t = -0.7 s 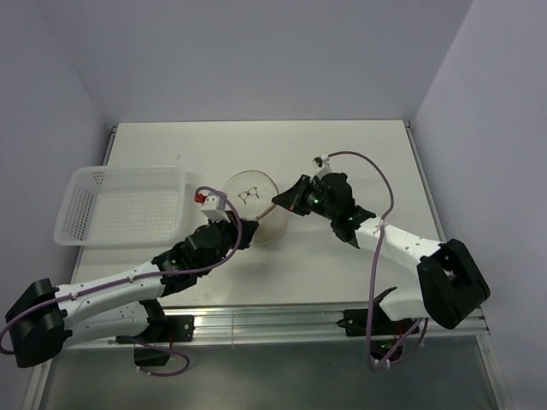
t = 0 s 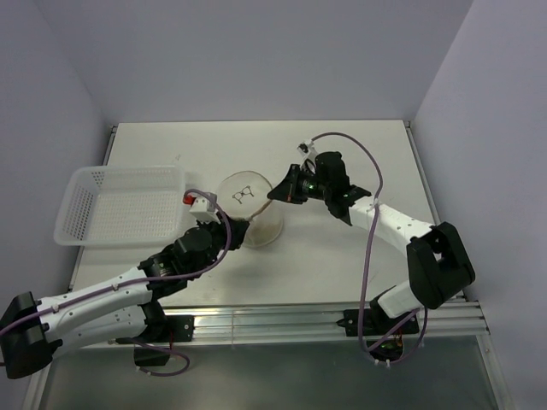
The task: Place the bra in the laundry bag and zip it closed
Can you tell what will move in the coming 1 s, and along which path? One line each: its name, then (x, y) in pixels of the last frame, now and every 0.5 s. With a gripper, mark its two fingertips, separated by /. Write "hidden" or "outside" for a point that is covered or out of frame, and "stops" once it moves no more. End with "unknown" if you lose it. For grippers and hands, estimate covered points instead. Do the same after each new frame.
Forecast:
round white mesh laundry bag: (250, 209) (264, 192) (268, 187)
robot's left gripper: (243, 221)/(247, 221) (207, 198)/(234, 197) (186, 201)/(216, 201)
robot's right gripper: (270, 194)/(270, 194) (280, 179)/(301, 184) (325, 175)/(349, 176)

